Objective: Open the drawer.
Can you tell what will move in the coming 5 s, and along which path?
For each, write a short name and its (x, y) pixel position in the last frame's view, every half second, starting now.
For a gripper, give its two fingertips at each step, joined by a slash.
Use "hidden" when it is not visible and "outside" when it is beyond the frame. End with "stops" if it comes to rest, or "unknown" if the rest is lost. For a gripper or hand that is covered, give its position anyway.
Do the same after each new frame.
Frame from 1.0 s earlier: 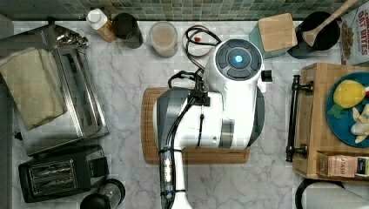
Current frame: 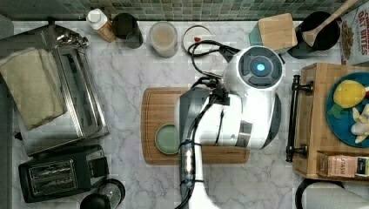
wooden drawer with black handle: (333, 121) (333, 121) (333, 121) (333, 121) (333, 121) (333, 121) (333, 121) (331, 120) (321, 120) (302, 117) (285, 116)
gripper: (245, 94)/(217, 85) (281, 98)/(253, 90) (303, 111)/(276, 103) (306, 112)/(280, 104) (304, 106)/(278, 99) (299, 119)/(274, 113) (296, 127)/(273, 122) (293, 126)/(270, 120) (282, 120)/(260, 111) (259, 117)/(237, 109) (237, 114)/(215, 107)

